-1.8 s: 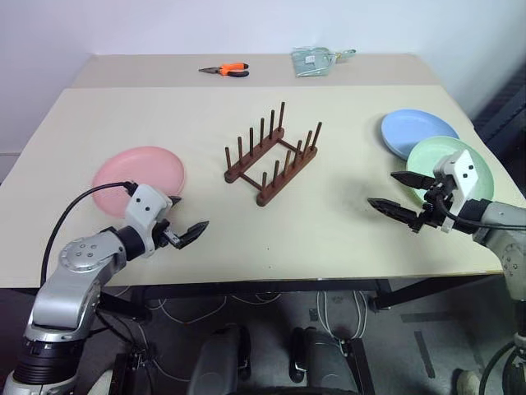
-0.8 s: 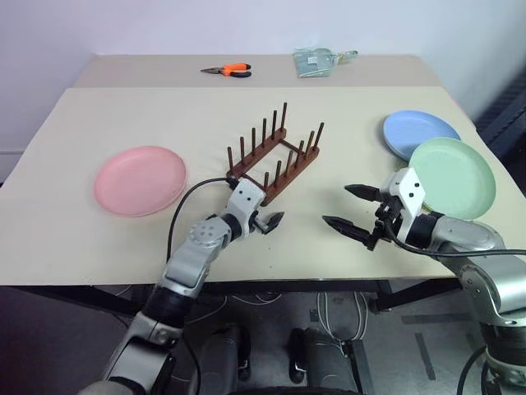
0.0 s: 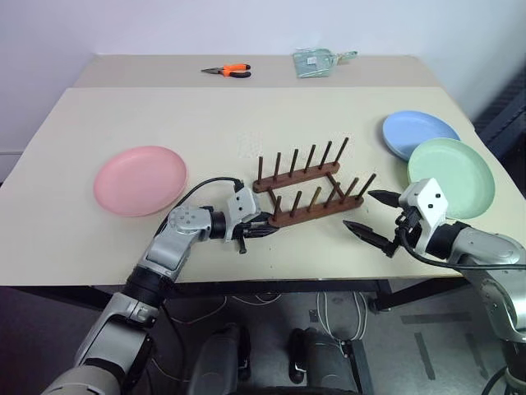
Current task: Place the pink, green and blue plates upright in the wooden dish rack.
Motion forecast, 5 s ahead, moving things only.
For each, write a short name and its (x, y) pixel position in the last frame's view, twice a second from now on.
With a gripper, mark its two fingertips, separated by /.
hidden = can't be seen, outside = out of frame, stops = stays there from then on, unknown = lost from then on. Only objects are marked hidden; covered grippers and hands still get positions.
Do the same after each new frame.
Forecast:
wooden dish rack: (310, 188) (309, 184) (308, 181) (308, 176) (308, 170) (307, 167) stops
pink plate: (140, 181) (140, 181) (140, 181) (139, 181) (138, 180) (155, 172) (221, 117) (270, 77) (317, 73) (355, 90) (357, 119)
left gripper: (274, 216)/(279, 228) (272, 221)/(277, 232) (260, 216)/(268, 225) (203, 211)/(209, 220) (145, 205)/(150, 214) (119, 183)/(124, 193) (174, 112)/(177, 122) (192, 49)/(194, 67) (209, 114)/(217, 137) (242, 200)/(257, 221) (245, 204)/(259, 224)
right gripper: (368, 192)/(343, 221) (353, 208)/(342, 223) (341, 209)/(334, 217) (333, 200)/(322, 217) (325, 191)/(310, 218) (316, 174)/(300, 203) (284, 141)/(280, 154) (273, 117)/(276, 123) (319, 100)/(318, 105) (358, 92)/(354, 94) (402, 101)/(386, 107)

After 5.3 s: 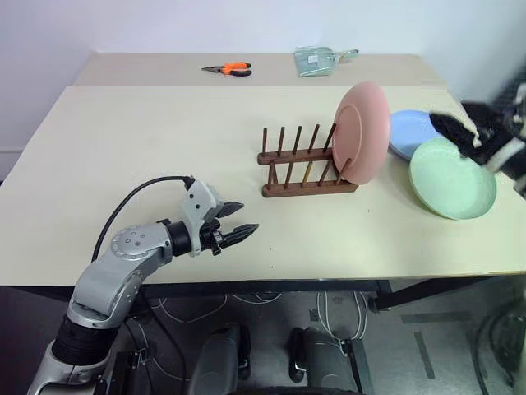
green plate: (450, 178) (447, 171) (437, 136) (328, 47) (314, 102) (316, 132) stops
left gripper: (244, 205)/(259, 225) (255, 203)/(270, 225) (251, 204)/(266, 224) (247, 202)/(262, 222) (247, 206)/(262, 225) (248, 204)/(263, 224) (249, 203)/(264, 223) (248, 204)/(263, 224) stops
right gripper: (461, 102)/(429, 114) (416, 184)/(396, 197) (415, 148)/(408, 155) (340, 33)/(333, 36) (321, 77)/(314, 79) (363, 96)/(336, 107) (421, 122)/(391, 145) (413, 149)/(396, 166) (423, 151)/(408, 164) (425, 162)/(402, 173) (424, 159)/(402, 169)

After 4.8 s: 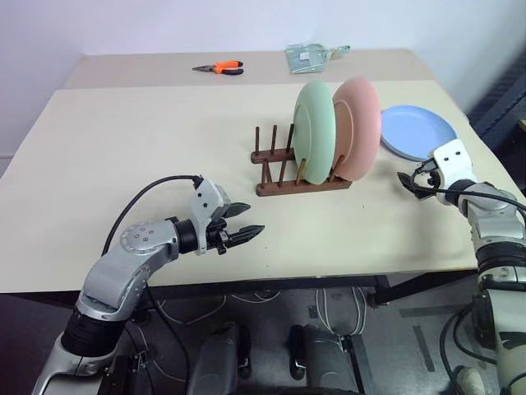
blue plate: (419, 132) (419, 132) (419, 132) (418, 133) (426, 154) (428, 158) (475, 35) (281, 37) (269, 94) (273, 112) (276, 131)
left gripper: (251, 206)/(265, 226) (249, 207)/(264, 228) (249, 204)/(264, 224) (248, 204)/(263, 224) (248, 204)/(262, 224) (247, 205)/(261, 224) (241, 207)/(255, 225) (208, 197)/(223, 215) (209, 201)/(224, 218) (205, 202)/(221, 218) (201, 202)/(218, 218)
right gripper: (424, 162)/(397, 173) (423, 153)/(409, 163) (423, 151)/(411, 160) (421, 158)/(403, 168) (415, 168)/(393, 182) (418, 171)/(410, 180) (451, 71)/(445, 75) (302, 12)/(296, 13) (286, 70)/(279, 74) (347, 118)/(332, 131) (408, 167)/(386, 188)

